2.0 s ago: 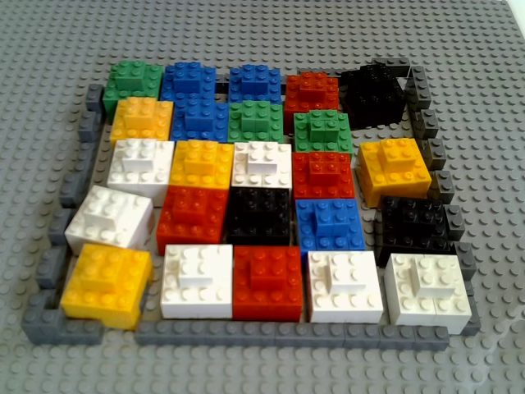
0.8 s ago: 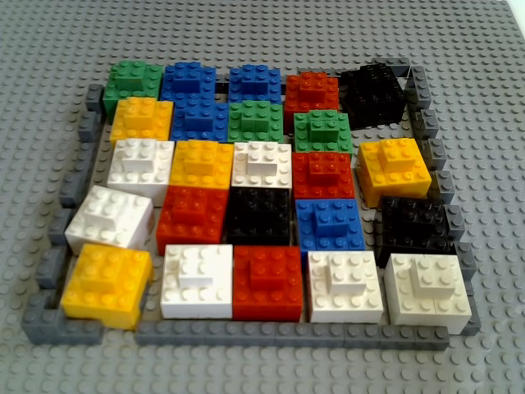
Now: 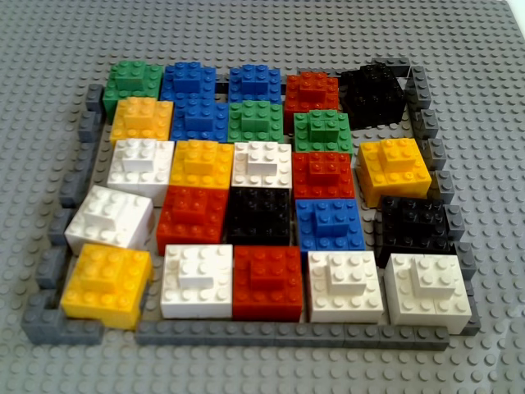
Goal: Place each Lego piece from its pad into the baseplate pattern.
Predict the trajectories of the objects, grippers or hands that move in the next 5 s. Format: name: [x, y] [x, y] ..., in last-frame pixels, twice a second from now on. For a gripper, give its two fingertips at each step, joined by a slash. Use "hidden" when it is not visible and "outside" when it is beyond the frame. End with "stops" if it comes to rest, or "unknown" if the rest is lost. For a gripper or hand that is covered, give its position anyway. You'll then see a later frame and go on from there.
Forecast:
green Lego piece: hidden hidden hidden hidden hidden hidden [520, 197] [478, 170] [426, 137] [385, 111] [385, 116]

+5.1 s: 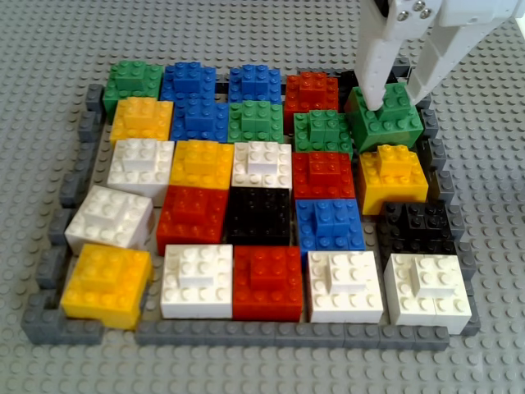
green Lego piece: [386, 117] [395, 121] [381, 134] [379, 137] [379, 137] [379, 137] hidden hidden hidden [379, 137] hidden
white Lego piece: [140, 170] [140, 170] [140, 170] [123, 170] [119, 170] stops
yellow Lego piece: [202, 171] [202, 171] [200, 171] [184, 173] stops
yellow Lego piece: [107, 285] [107, 285] [107, 285] [107, 285] [107, 285] [107, 285] [102, 284] [95, 284] [88, 283] stops
white Lego piece: [197, 281] [197, 281] [197, 281] [197, 281] [197, 281] [197, 281] [188, 281] [174, 280] [160, 280] stops
red Lego piece: [267, 282] [267, 282] [267, 282] [267, 282] [267, 282] [267, 282] [259, 283] [246, 283] [233, 283] stops
white Lego piece: [345, 286] [345, 286] [345, 286] [345, 286] [345, 286] [345, 286] [347, 287] [351, 287] [355, 287] [355, 287] [340, 286]
white robot gripper: [374, 108]/[413, 102] [384, 110]/[421, 105] [358, 123]/[403, 120] [325, 98]/[411, 99] [422, 79]/[481, 81] [481, 182]/[503, 183] [448, 248]/[461, 250] [402, 242]/[413, 245] [356, 236]/[366, 240] [386, 239]/[396, 243] [377, 247]/[387, 251]

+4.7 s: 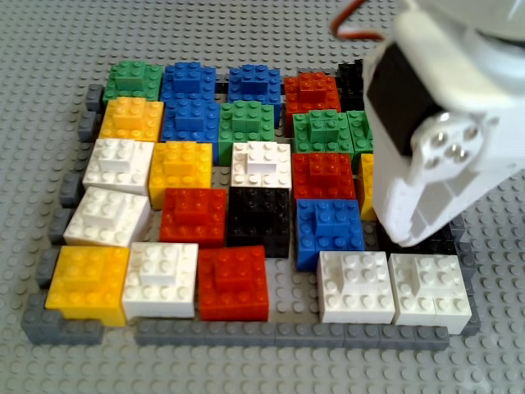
black Lego piece: [417, 236] [417, 236] [417, 236] [417, 236] [417, 236] [417, 236] [417, 236] [417, 236] [417, 236] [415, 235] [405, 234]
red Lego piece: [233, 283] [228, 284] stops
white Lego piece: [355, 287] [330, 286] [309, 285] [309, 285] [309, 285] [300, 283] [291, 283] [292, 285] stops
white Lego piece: [429, 291] [429, 291] [428, 291] [428, 291] [426, 291] [394, 287] [366, 282] [383, 286] [394, 289] stops
white robot gripper: [398, 240]/[409, 244] [363, 251]/[373, 255] [356, 259]/[366, 263] [441, 265]/[453, 267] [474, 286]/[486, 288] [440, 289]/[452, 291] [404, 279]/[416, 281] [440, 267]/[452, 269] [463, 249]/[475, 250] [460, 238]/[471, 239] [454, 234]/[465, 236]

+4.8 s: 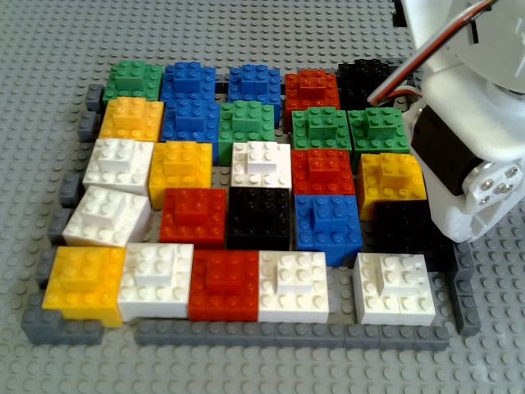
green Lego piece: [379, 137] [379, 137] [379, 136] [379, 136] [379, 136] [379, 136] [379, 136] [371, 136] [359, 134] [346, 133] [344, 133]
red Lego piece: [312, 98] [311, 97] [310, 97] [310, 97] [310, 97] [310, 97] [310, 97] [305, 96] [297, 96] [289, 95] [287, 95]
blue Lego piece: [254, 93] [254, 93] [254, 93] [254, 93] [252, 93] [247, 94] [247, 94] [244, 93] [240, 93] [235, 93] [235, 93]
yellow Lego piece: [132, 126] [132, 126] [132, 126] [132, 126] [129, 126] [121, 126] stops
blue Lego piece: [190, 128] [190, 128] [190, 128] [190, 128] [187, 128] [180, 128] stops
green Lego piece: [246, 131] [246, 131] [246, 131] [246, 131] [243, 131] [235, 130] stops
green Lego piece: [321, 136] [321, 135] [321, 134] [321, 134] [313, 133] [293, 131] [293, 131] [292, 132] stops
white Lego piece: [261, 172] [261, 172] [261, 172] [261, 172] [252, 173] [231, 173] stops
red Lego piece: [322, 180] [322, 178] [322, 177] [322, 176] [313, 177] [289, 177] stops
yellow Lego piece: [391, 185] [392, 183] [392, 181] [392, 180] [379, 179] [348, 176] stops
red Lego piece: [194, 222] [182, 222] [171, 222] [164, 222] stops
black Lego piece: [258, 221] [247, 221] [235, 221] [228, 221] stops
blue Lego piece: [327, 228] [315, 224] [303, 219] [295, 217] stops
black Lego piece: [413, 235] [392, 232] [372, 230] [360, 228] stops
white robot gripper: [457, 238]/[468, 240] [449, 229]/[460, 231] [441, 220]/[452, 221] [436, 197]/[446, 198] [421, 172]/[431, 174] [385, 178]/[395, 181] [419, 157]/[430, 158] [428, 143]/[438, 144] [406, 146]/[416, 148] [385, 149]/[394, 151] [390, 114]/[399, 117]

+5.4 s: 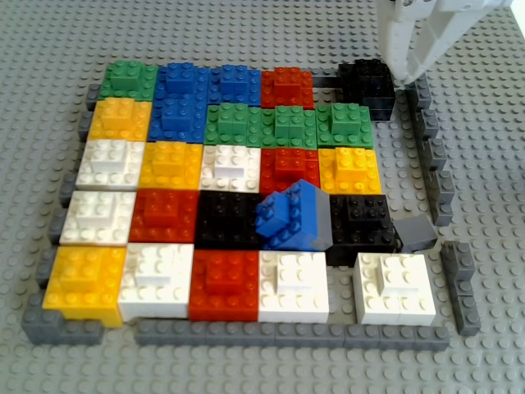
black Lego piece: [366, 89] [354, 89] [343, 88] [338, 88] stops

